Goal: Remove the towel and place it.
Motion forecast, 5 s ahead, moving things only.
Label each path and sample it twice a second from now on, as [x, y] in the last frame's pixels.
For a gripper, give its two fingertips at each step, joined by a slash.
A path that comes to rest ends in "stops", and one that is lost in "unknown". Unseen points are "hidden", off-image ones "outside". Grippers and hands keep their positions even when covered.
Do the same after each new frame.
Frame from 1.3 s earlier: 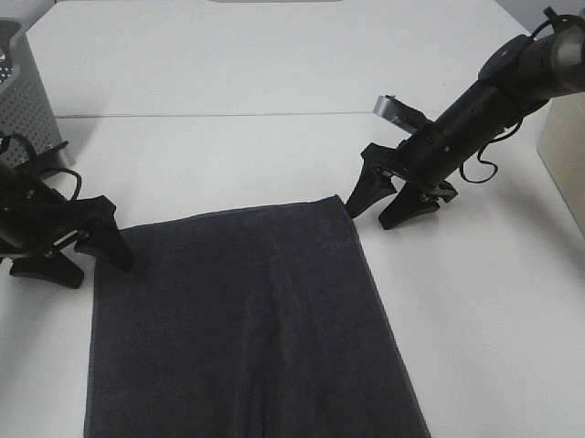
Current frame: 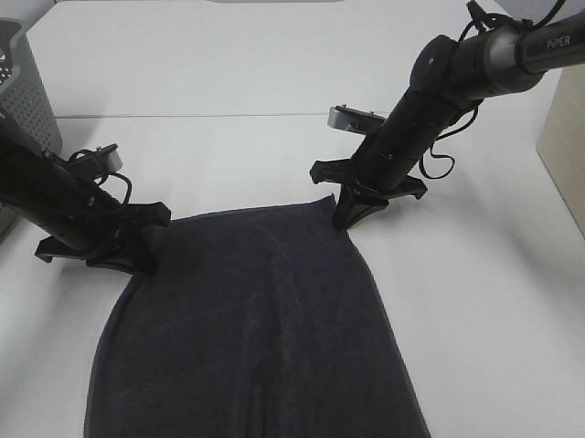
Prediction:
dark navy towel: [253, 333] [240, 322] [243, 306] [253, 293] [262, 282] [264, 283] [266, 286] [264, 289] stops
left gripper: [146, 272]/[153, 268] [150, 213]/[157, 207] [151, 169]/[158, 162] [167, 140]/[173, 133] [183, 115]/[189, 108] [199, 115]/[205, 109] [215, 119]/[221, 113] [214, 127]/[221, 121] [208, 124]/[217, 116] [193, 103]/[203, 94] outside
right gripper: [335, 224]/[341, 228] [336, 214]/[342, 218] [347, 168]/[352, 173] [331, 122]/[336, 128] [315, 84]/[319, 91] [323, 88]/[326, 95] [332, 97]/[334, 104] [330, 108]/[333, 116] [332, 110]/[338, 118] [355, 112]/[387, 116] outside

